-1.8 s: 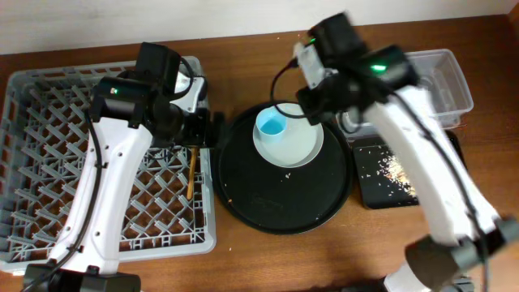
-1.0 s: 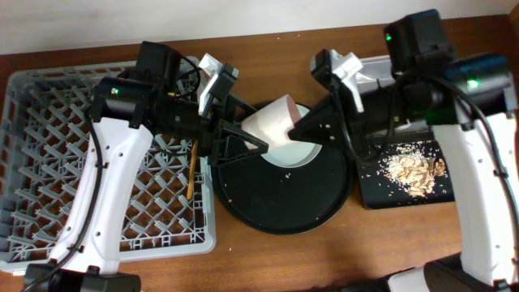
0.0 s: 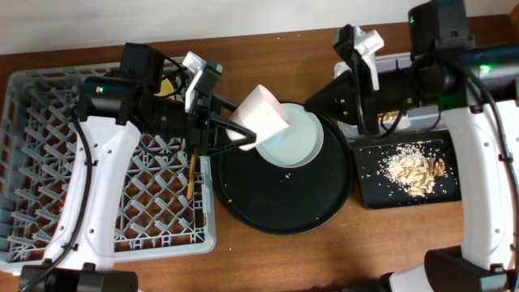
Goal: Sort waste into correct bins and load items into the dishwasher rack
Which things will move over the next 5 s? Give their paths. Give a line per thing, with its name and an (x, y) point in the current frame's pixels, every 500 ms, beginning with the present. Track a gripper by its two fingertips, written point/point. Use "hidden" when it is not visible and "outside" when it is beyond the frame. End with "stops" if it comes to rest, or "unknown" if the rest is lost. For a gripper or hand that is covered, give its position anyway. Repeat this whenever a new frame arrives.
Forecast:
pink cup: (259, 117) (253, 118) (237, 115) (199, 115) (140, 134) (157, 128) (160, 136) (165, 146) stops
light blue cup: (271, 125) hidden (271, 125) (271, 125) (271, 125) (271, 125) (271, 125) (271, 125) (271, 125) hidden (308, 116)
robot's left gripper: (254, 121)/(254, 135) (251, 121)/(252, 134) (239, 120)/(241, 131) (181, 114)/(189, 120) (128, 141)/(148, 134) (140, 134)/(160, 129) (130, 138)/(167, 128) (159, 140)/(185, 125) (145, 144)/(176, 130) (145, 144)/(176, 130) (229, 122)/(233, 126)
robot's right gripper: (305, 107)/(305, 106) (287, 136)/(287, 136) (270, 132)/(270, 132) (307, 117)/(307, 117) (326, 116)/(326, 116) (324, 122)/(325, 122) (323, 123)/(326, 120) (253, 131)/(262, 123) (254, 138)/(262, 132) (295, 118)/(295, 118) (313, 124)/(313, 124)

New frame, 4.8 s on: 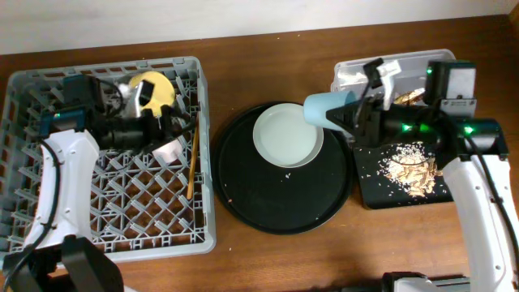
light blue cup: (329, 109) (276, 126) (247, 130) (199, 148) (151, 166) (150, 173) (160, 177) (165, 179) stops
pale grey plate: (288, 135) (288, 135) (288, 135) (288, 135) (288, 135) (288, 135) (288, 135) (289, 135) (289, 134) (259, 96) (201, 79)
robot's left gripper: (180, 134)/(198, 123) (243, 120)/(243, 131) (264, 130)/(263, 140) (212, 146)/(222, 145) (131, 180)/(153, 170) (131, 189)/(166, 176) (136, 164)/(173, 149) stops
robot's right gripper: (328, 115)/(328, 115) (280, 138)/(280, 138) (269, 137)/(269, 135) (306, 124)/(311, 116) (328, 134)/(346, 131) (326, 134)/(349, 131) (310, 137)/(333, 130) (250, 146)/(268, 133) (251, 150)/(266, 141) (232, 113)/(232, 113) (178, 59)/(178, 59)

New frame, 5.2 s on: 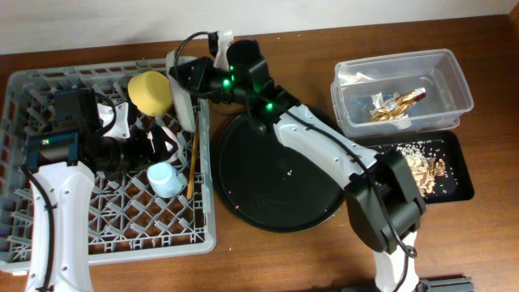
pale grey plate: (182, 92) (181, 103) stops
robot's left gripper: (140, 162)/(175, 147) (140, 162)/(175, 147) (140, 161)/(175, 146) (140, 161)/(175, 147) (140, 161)/(175, 147) (140, 161)/(175, 146) (140, 161)/(175, 146) (140, 161)/(175, 146) (109, 219)/(164, 223) (131, 185)/(180, 198) (132, 192)/(175, 189)
robot's right gripper: (170, 73)/(170, 73) (164, 75)/(182, 84) (284, 132)/(315, 129) (296, 133)/(334, 124) (418, 122)/(484, 118) (361, 167)/(406, 160) (355, 174)/(397, 168) stops

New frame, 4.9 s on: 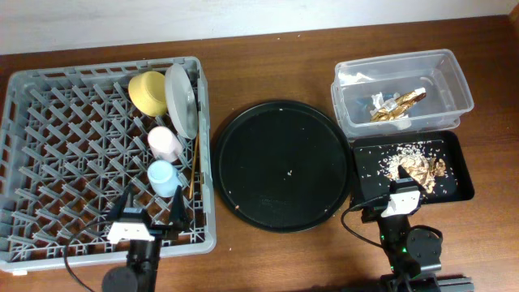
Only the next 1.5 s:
robot's left gripper: (132, 185)/(176, 186) (122, 193)/(166, 189) stops

